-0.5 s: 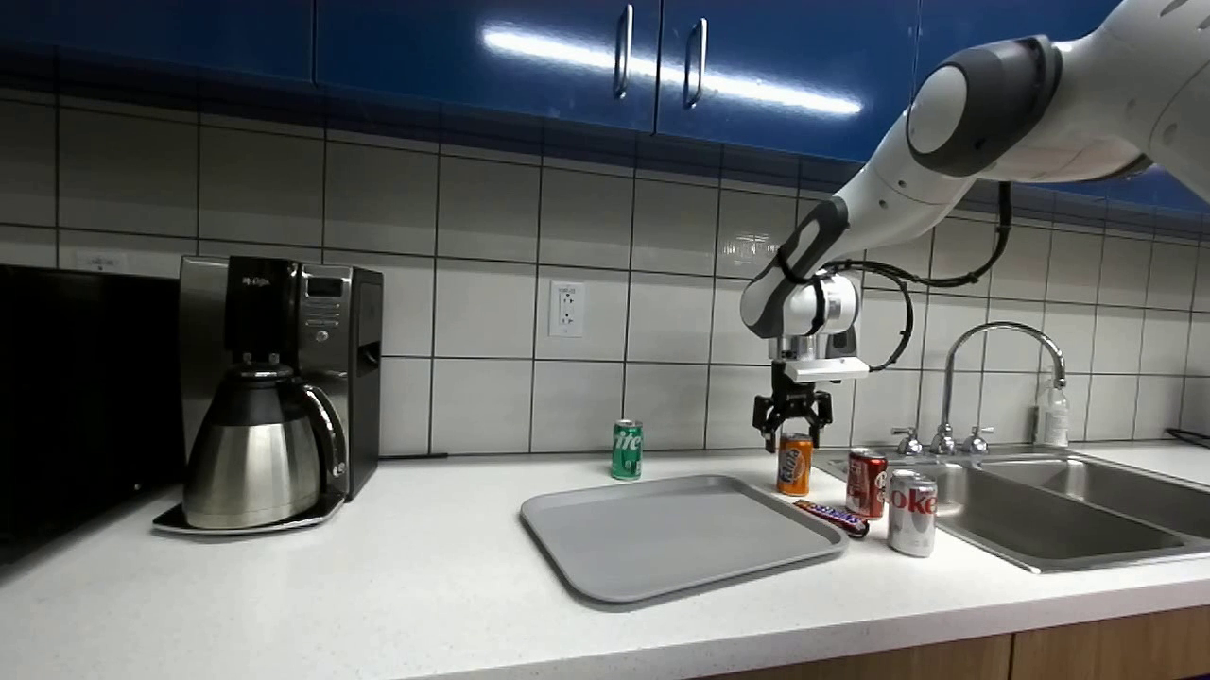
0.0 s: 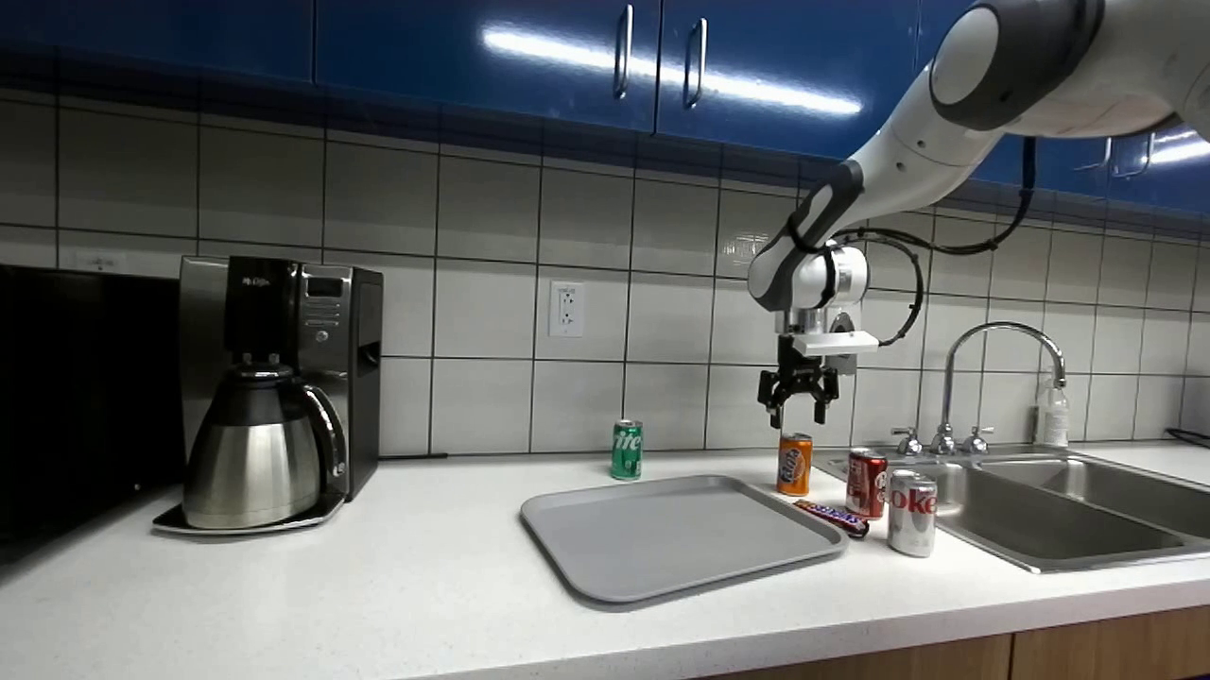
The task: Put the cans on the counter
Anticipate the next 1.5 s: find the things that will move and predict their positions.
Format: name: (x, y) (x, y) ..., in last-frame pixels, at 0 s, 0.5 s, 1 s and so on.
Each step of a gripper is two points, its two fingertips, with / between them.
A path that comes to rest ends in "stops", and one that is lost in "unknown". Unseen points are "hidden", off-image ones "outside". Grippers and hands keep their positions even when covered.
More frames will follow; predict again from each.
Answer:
gripper: (818, 423)/(779, 429) (838, 418)/(797, 425) (879, 426)/(838, 437) (907, 424)/(865, 436)

